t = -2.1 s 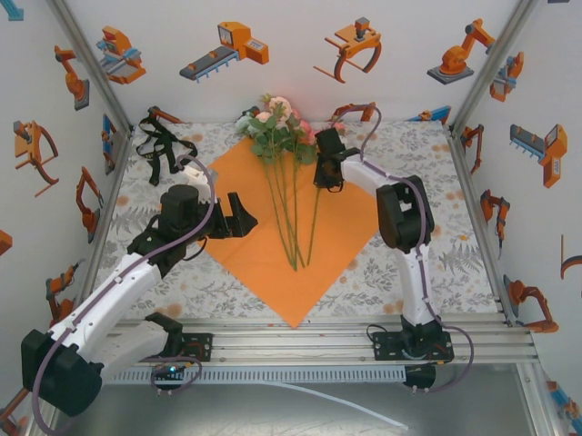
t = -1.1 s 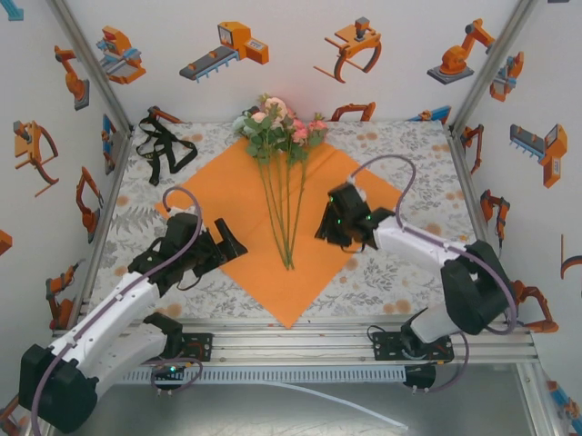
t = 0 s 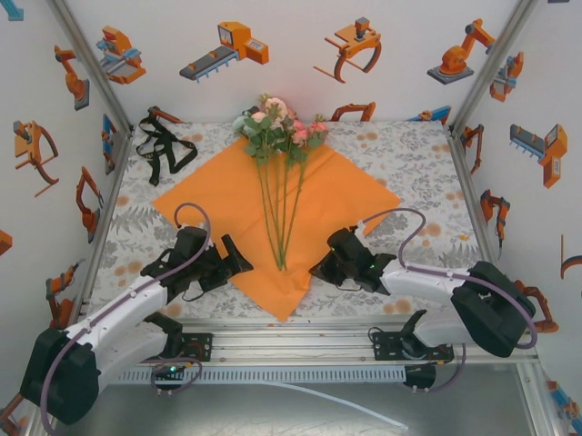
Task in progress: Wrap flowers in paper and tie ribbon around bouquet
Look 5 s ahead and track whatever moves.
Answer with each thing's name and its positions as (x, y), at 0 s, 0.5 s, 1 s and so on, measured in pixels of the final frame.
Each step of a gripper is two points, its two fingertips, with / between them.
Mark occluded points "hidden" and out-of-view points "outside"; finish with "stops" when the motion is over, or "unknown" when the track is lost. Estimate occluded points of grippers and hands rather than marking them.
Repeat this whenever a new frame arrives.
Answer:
orange wrapping paper: (276, 209) (276, 203) (276, 203) (279, 203) (282, 203) (283, 203) (282, 202) (283, 202) stops
robot's left gripper: (220, 266)/(242, 253) (230, 250)/(256, 249) (254, 253)/(276, 278) (271, 258)/(278, 268) (277, 253)/(277, 253) (276, 248)/(276, 248) (268, 246)/(279, 255) (269, 256)/(278, 265) (283, 273)/(283, 273) (278, 258)/(278, 258) (268, 243)/(276, 247)
robot's right gripper: (321, 260)/(321, 260) (319, 234)/(319, 234) (329, 228)/(329, 228) (335, 226)/(339, 232) (329, 219)/(351, 212) (312, 270)/(318, 243) (308, 250)/(309, 245) (306, 250)/(306, 250) (316, 255)/(316, 255) (313, 241)/(313, 241) (313, 221)/(313, 221)

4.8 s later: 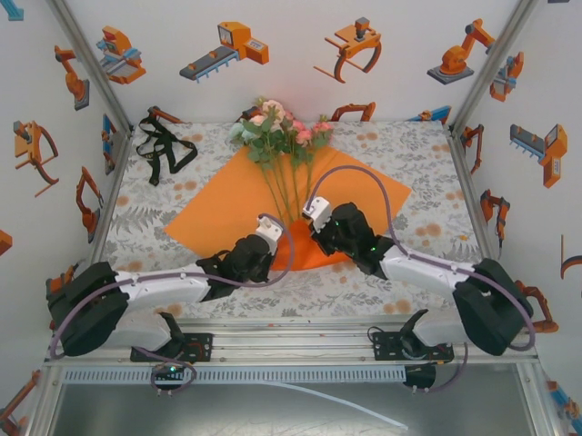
robot's left gripper: (275, 248)/(276, 248) (257, 237)/(273, 244) (251, 241)/(270, 251) (255, 255)/(266, 261) (245, 251)/(248, 252) (247, 253)/(265, 258) (264, 246)/(270, 248) (272, 253)/(272, 253) (264, 252)/(285, 269) (276, 255)/(286, 263) (282, 258)/(282, 258)
robot's right gripper: (308, 226)/(308, 226) (313, 221)/(315, 219) (320, 209)/(320, 209) (325, 209)/(325, 209) (328, 209)/(328, 209) (316, 214)/(336, 204) (316, 232)/(326, 228) (322, 230)/(322, 230) (334, 225)/(334, 225) (341, 220)/(343, 219) (344, 212)/(361, 211)

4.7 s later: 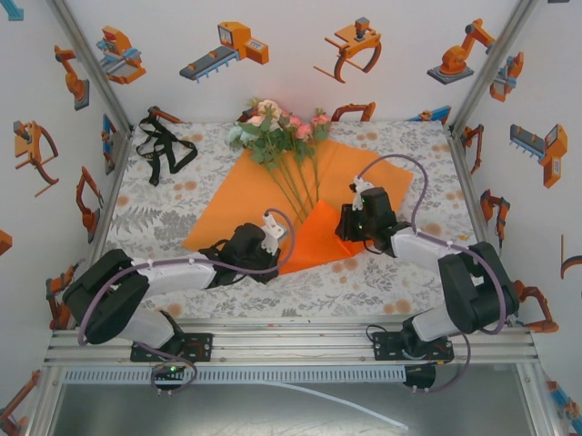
robot's left gripper: (280, 258)/(283, 260) (280, 256)/(280, 256) (281, 254)/(281, 254) (275, 248)/(284, 253) (305, 248)/(311, 253) (297, 238)/(303, 241) (295, 241)/(300, 243) (283, 249)/(288, 251) (277, 253)/(282, 254) (276, 253)/(281, 254) (263, 253)/(268, 254)
robot's right gripper: (339, 218)/(348, 218) (351, 212)/(367, 211) (323, 243)/(334, 242) (323, 233)/(332, 231) (317, 226)/(325, 224) (313, 223)/(322, 223) (312, 239)/(319, 242) (329, 232)/(336, 236) (345, 222)/(355, 229) (365, 217)/(374, 224) (382, 215)/(389, 221)

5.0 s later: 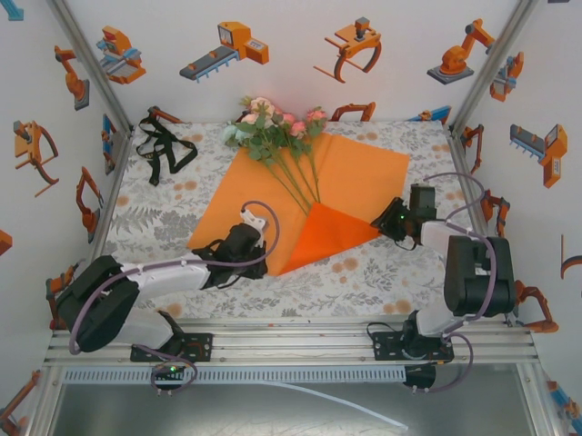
orange wrapping paper: (297, 201) (298, 203) (298, 204) (298, 204) (298, 204) (299, 204) (299, 204) (299, 204) (302, 205) (309, 203) (314, 198)
robot's left gripper: (264, 253)/(268, 254) (217, 239)/(231, 235) (185, 256)/(199, 240) (202, 235)/(213, 221) (222, 229)/(234, 216) (170, 244)/(189, 228) (177, 231)/(191, 222) (191, 231)/(198, 226) (199, 221)/(199, 221) (218, 199)/(218, 199) (229, 181)/(229, 181)
robot's right gripper: (382, 215)/(389, 221) (377, 217)/(386, 223) (333, 227)/(343, 230) (328, 218)/(337, 221) (327, 216)/(336, 218) (327, 216)/(336, 218) (327, 217)/(336, 220) (327, 217)/(337, 220) (311, 228)/(323, 227) (305, 243)/(316, 239) (288, 250)/(307, 238)

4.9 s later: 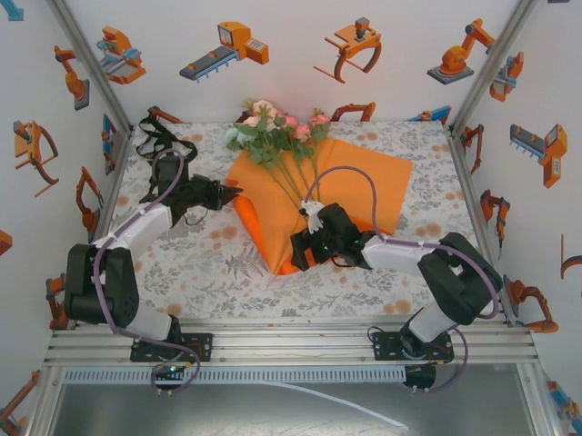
orange wrapping paper: (313, 199) (316, 194) (320, 190) (319, 188) (320, 190) (320, 191) (318, 193) (301, 203) (299, 204) (292, 205) (286, 206)
robot's left gripper: (228, 186)/(228, 186) (222, 167)/(222, 167) (223, 158)/(223, 158) (222, 144)/(222, 144) (227, 152)/(228, 149) (223, 175)/(224, 172) (229, 184)/(231, 181) (200, 222)/(209, 213) (286, 243)/(309, 250) (311, 253)/(311, 253) (278, 250)/(278, 250)
robot's right gripper: (291, 248)/(310, 238) (281, 255)/(300, 239) (285, 250)/(305, 234) (288, 245)/(305, 234) (284, 234)/(305, 223) (281, 238)/(299, 229) (281, 242)/(299, 235) (299, 222)/(326, 214) (338, 218)/(361, 218) (343, 219)/(349, 220) (322, 231)/(345, 224)

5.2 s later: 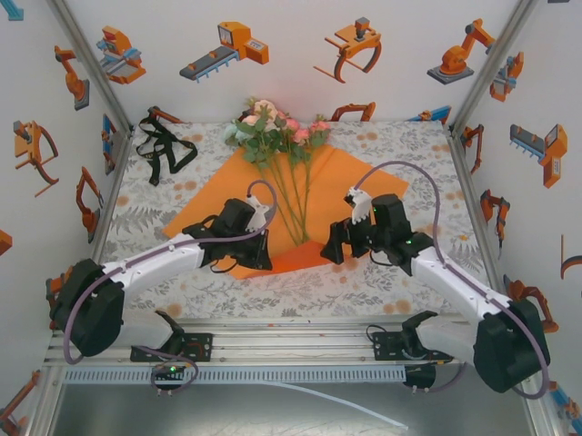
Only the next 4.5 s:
robot's left gripper: (273, 250)/(273, 250) (265, 251)/(265, 251) (260, 253)/(260, 253) (256, 239)/(256, 239) (251, 240)/(251, 240) (240, 240)/(248, 239) (250, 249)/(263, 251) (222, 240)/(235, 235) (156, 248)/(167, 233) (157, 224)/(168, 209)
robot's right gripper: (321, 238)/(343, 228) (320, 245)/(320, 245) (325, 251)/(325, 251) (316, 233)/(318, 233) (321, 221)/(334, 220) (281, 251)/(291, 248) (280, 245)/(290, 242) (307, 239)/(320, 235) (280, 224)/(293, 216) (280, 224)/(293, 215)

